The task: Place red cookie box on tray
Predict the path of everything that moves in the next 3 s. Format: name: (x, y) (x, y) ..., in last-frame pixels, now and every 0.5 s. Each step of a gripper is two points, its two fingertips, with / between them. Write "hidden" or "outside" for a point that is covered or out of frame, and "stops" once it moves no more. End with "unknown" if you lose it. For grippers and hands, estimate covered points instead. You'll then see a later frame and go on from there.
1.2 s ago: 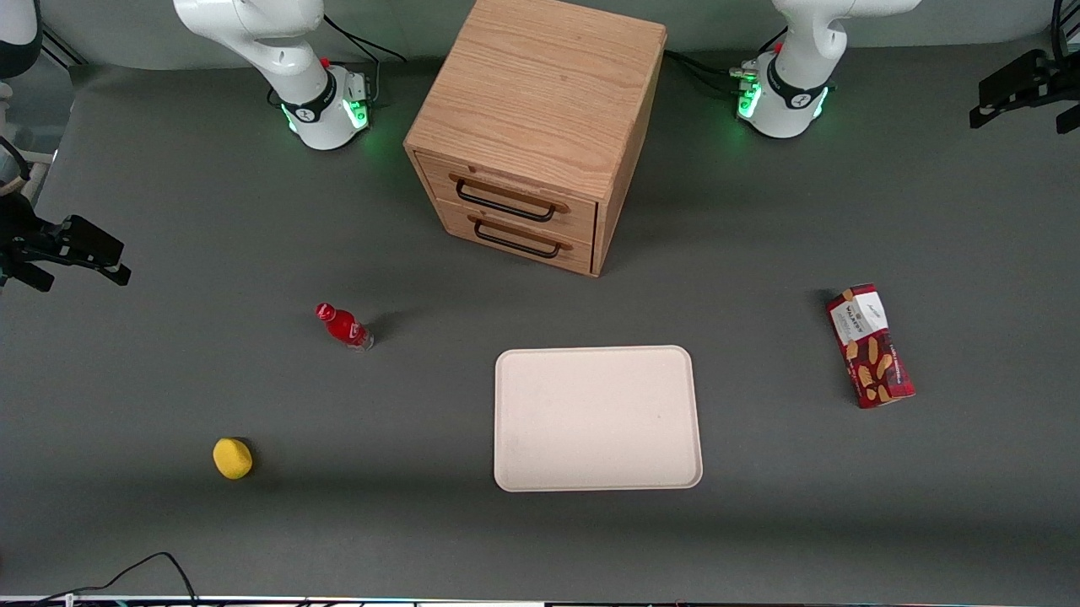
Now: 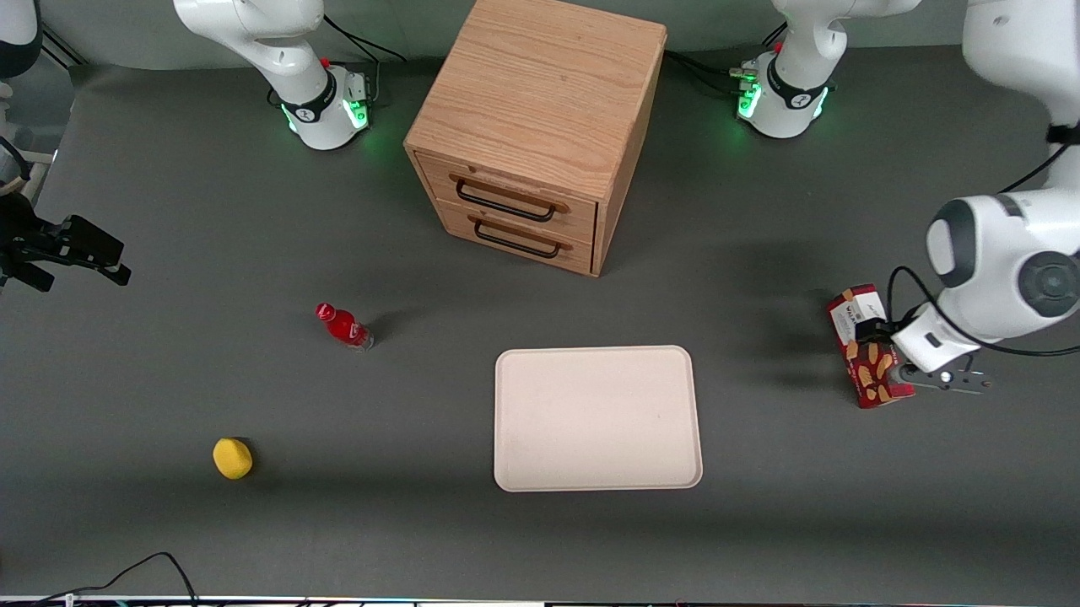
red cookie box: (871, 346) (880, 339) (869, 329) (786, 308) (730, 359) (683, 415) (683, 415)
right gripper: (861, 346)/(893, 339) (867, 340)/(900, 336) (853, 331)/(888, 329) (768, 313)/(806, 305) (712, 362)/(749, 357) (679, 408)/(711, 405) (815, 315)/(826, 296)

